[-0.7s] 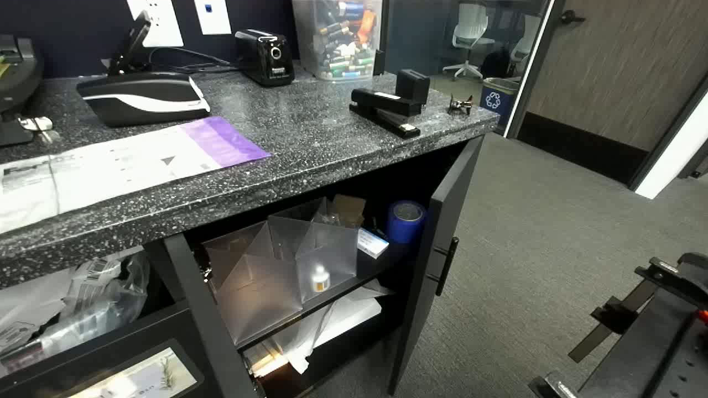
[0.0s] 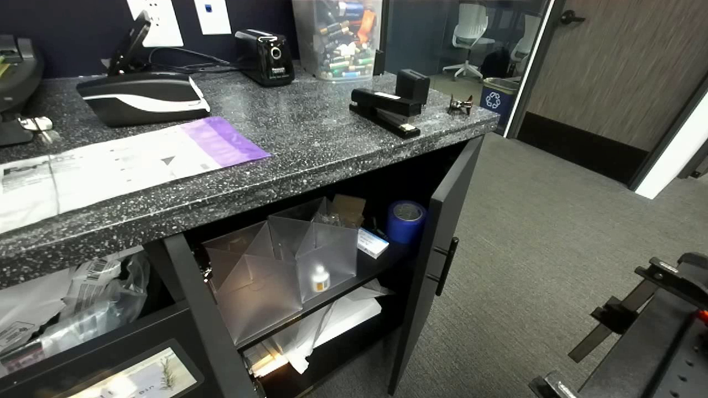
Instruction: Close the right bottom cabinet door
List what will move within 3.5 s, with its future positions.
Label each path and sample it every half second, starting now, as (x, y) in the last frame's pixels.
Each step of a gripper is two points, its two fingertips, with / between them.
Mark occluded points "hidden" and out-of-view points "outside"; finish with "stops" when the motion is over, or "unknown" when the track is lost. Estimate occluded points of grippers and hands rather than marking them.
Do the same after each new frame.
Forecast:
black cabinet door with bar handle: (435, 256) (435, 256) (435, 256) (435, 256) (435, 256) (435, 256) (429, 256) (420, 256)
gripper: outside outside outside outside (638, 178)/(596, 193) (538, 215)/(502, 231) (491, 207)/(459, 228) (462, 203)/(431, 222)

